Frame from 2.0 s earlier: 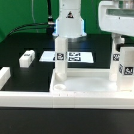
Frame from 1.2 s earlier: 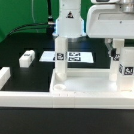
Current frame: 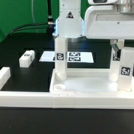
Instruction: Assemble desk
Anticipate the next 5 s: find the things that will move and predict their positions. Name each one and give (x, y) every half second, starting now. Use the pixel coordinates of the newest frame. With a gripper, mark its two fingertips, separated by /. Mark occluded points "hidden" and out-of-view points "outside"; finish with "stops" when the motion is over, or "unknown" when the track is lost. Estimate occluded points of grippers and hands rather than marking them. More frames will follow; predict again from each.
gripper: (122, 57)/outside (123, 57)/(133, 59) (125, 57)/(132, 60) (119, 56)/outside (115, 57)/outside (113, 60)/outside (119, 60)/outside (121, 59)/(133, 60) (122, 58)/(133, 60) (123, 58)/(131, 61) (118, 55)/outside

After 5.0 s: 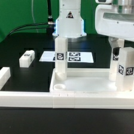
white square tabletop: (93, 83) (93, 83) (92, 83) (92, 83) (90, 82) (85, 80) (86, 81) (88, 82) stops
white table leg: (61, 56) (61, 56) (61, 56) (61, 56) (61, 54) (63, 50) (59, 53) (54, 56) stops
white table leg: (117, 57) (117, 57) (117, 57) (116, 57) (117, 57) (117, 57) (112, 55) (106, 53) stops
white table leg: (126, 70) (126, 70) (126, 70) (125, 70) (123, 69) (118, 68) (120, 66) (122, 64) stops
gripper: (118, 55)/outside (115, 56)/outside (115, 57)/outside (114, 58)/outside (121, 57)/(133, 57) (116, 56)/(129, 58) (107, 54)/(118, 58) (84, 29)/(110, 31) (66, 30)/(92, 33) (37, 35)/(63, 37) (23, 39)/(49, 41)

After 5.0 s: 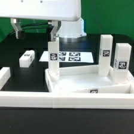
gripper: (23, 39)/(49, 41) outside/(21, 46) outside/(21, 47) (1, 51)/(20, 53) (5, 52)/(24, 53) (10, 54)/(27, 55) (13, 54)/(30, 55) (13, 56)/(30, 57) (14, 57)/(31, 58) (17, 57)/(34, 58) (20, 60)/(27, 61)

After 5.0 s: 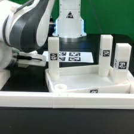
white table leg: (27, 59) (25, 56) (20, 50) (17, 48) (16, 47) (16, 45) (18, 46) (25, 48) (35, 50) (52, 51) (55, 53)
gripper: (20, 60)/(27, 61) (17, 54)/(25, 54) (13, 47)/(21, 47) (11, 46)/(19, 47) (6, 47)/(15, 48) (1, 45)/(11, 46) (5, 38)/(16, 38) (15, 35)/(26, 36) (24, 36)/(36, 37) (43, 36)/(56, 36) (52, 38)/(65, 37)

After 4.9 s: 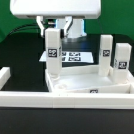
white table leg: (54, 53) (59, 54) (59, 61) (59, 64) (58, 66) (58, 66) (58, 66) (58, 66) (58, 66) (58, 66) (56, 67)
gripper: (48, 37)/(61, 37) (53, 38)/(65, 38) (53, 46)/(65, 46) (54, 49)/(66, 50) (52, 51)/(64, 52) (46, 46)/(74, 47) (46, 41)/(75, 41) (45, 49)/(73, 49) (45, 51)/(73, 50) (45, 53)/(65, 54) (49, 54)/(61, 55)

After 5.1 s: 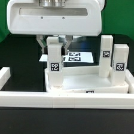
white table leg: (120, 65) (121, 65) (122, 64) stops
white table leg: (55, 67) (57, 67) (58, 67) stops
gripper: (49, 54)/(61, 55) (51, 54)/(60, 56) (55, 53)/(57, 56) (57, 53)/(54, 57) (59, 53)/(63, 60) (55, 53)/(69, 59) (49, 54)/(73, 57) (46, 55)/(73, 56) (52, 56)/(65, 56) (53, 56)/(65, 57) (54, 55)/(61, 57)

